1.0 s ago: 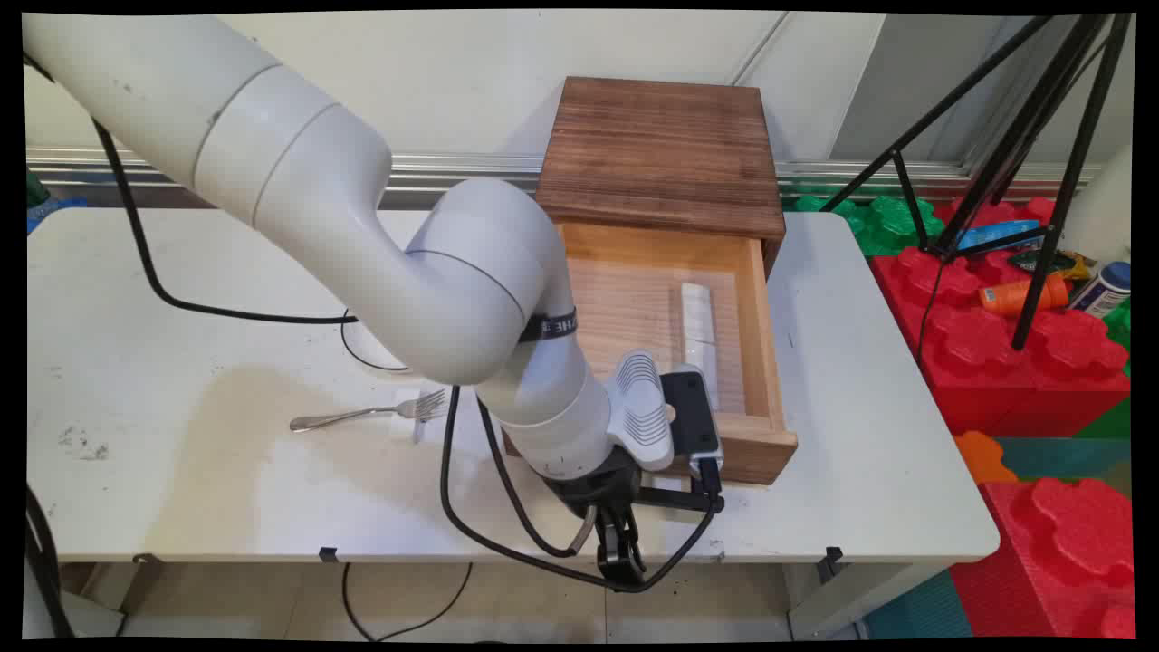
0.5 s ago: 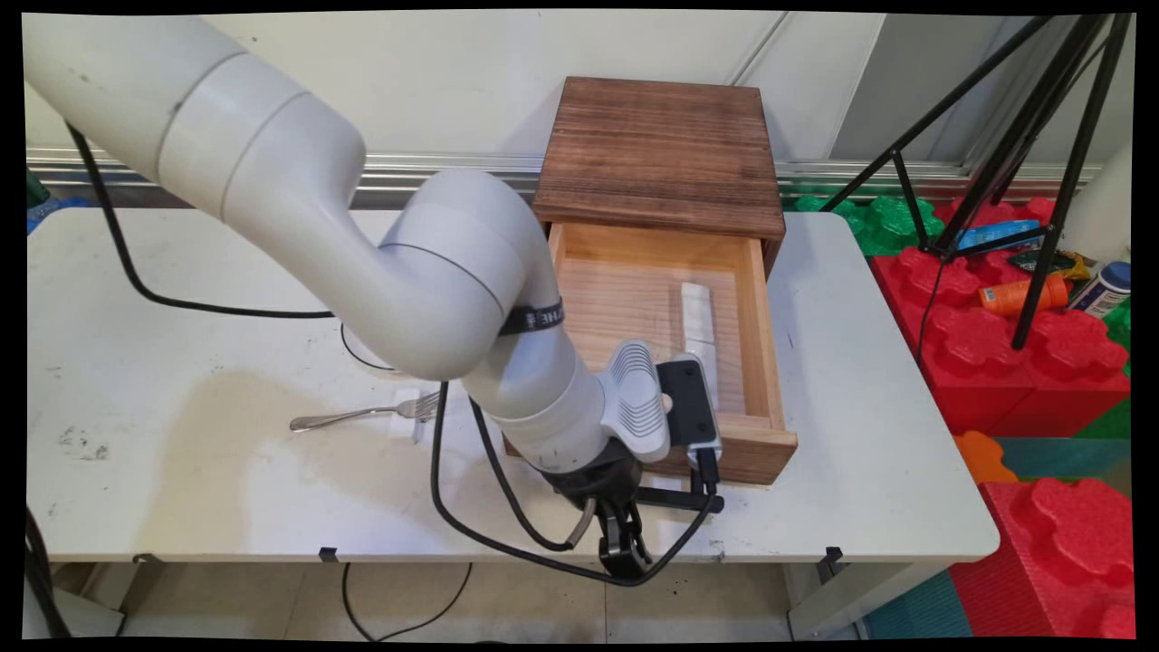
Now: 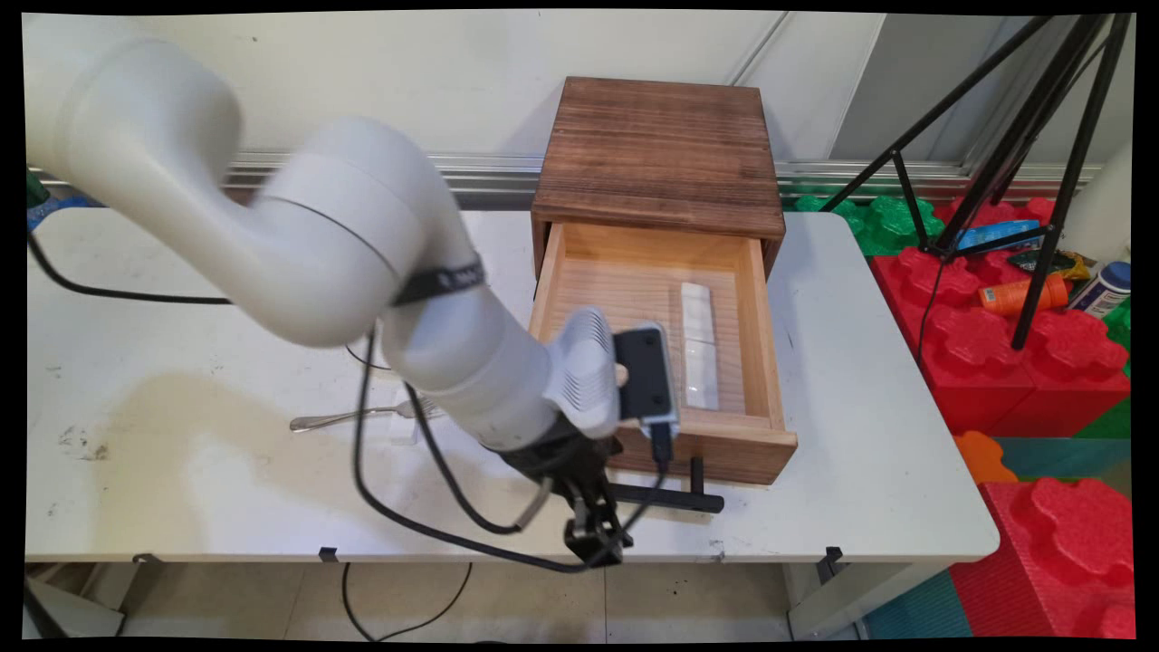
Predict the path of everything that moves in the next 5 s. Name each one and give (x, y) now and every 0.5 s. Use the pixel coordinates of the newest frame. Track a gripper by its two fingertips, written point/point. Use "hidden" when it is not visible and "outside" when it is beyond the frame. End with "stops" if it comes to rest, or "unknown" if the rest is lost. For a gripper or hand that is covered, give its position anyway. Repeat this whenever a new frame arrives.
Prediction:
black robot gripper: (616, 558)/(610, 476) (554, 501)/(557, 408) (474, 435)/(484, 348) (407, 371)/(421, 295) (381, 296)/(386, 236) (377, 253)/(377, 201) (389, 249)/(389, 201) (399, 247)/(400, 204) (404, 253)/(405, 221) (409, 259)/(411, 238) (411, 262)/(413, 249)

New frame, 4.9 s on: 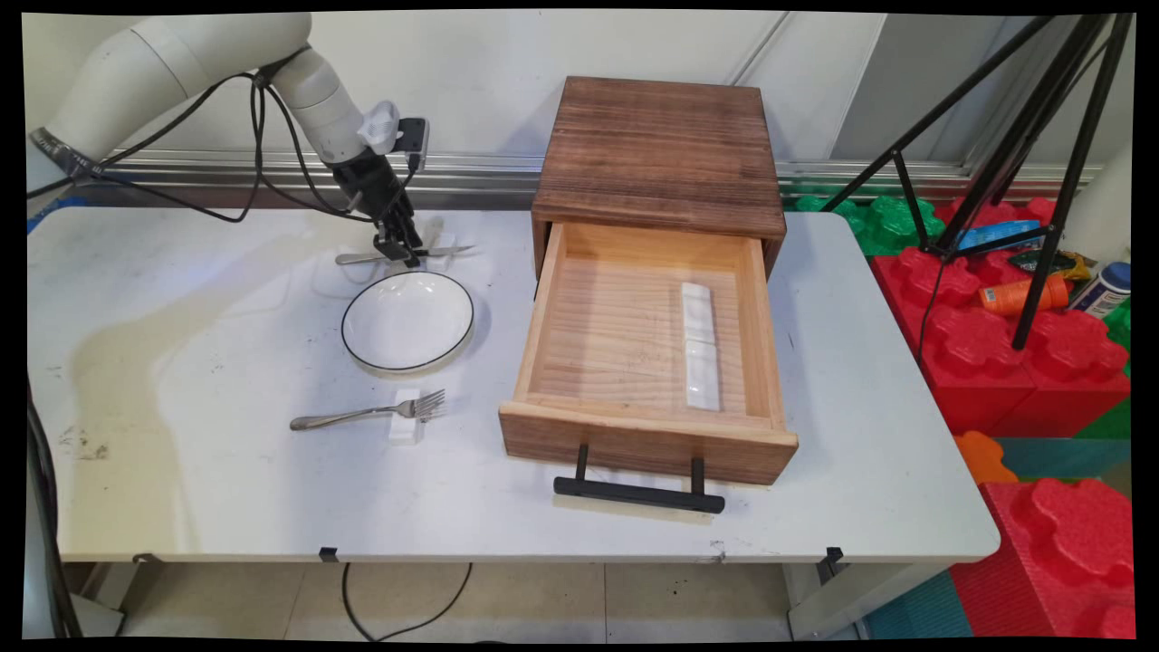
silver table knife: (404, 254) (398, 250) (387, 218) (401, 172) (457, 135) (533, 132) (611, 165) (654, 211) (656, 257) (649, 281) (643, 303)
black robot gripper: (413, 263)/(415, 250) (407, 257)/(409, 244) (400, 224)/(399, 212) (413, 179)/(409, 166) (470, 145)/(465, 133) (543, 143)/(537, 129) (623, 176)/(619, 162) (665, 221)/(662, 207) (666, 266)/(664, 251) (660, 289)/(658, 275) (656, 311)/(654, 295)

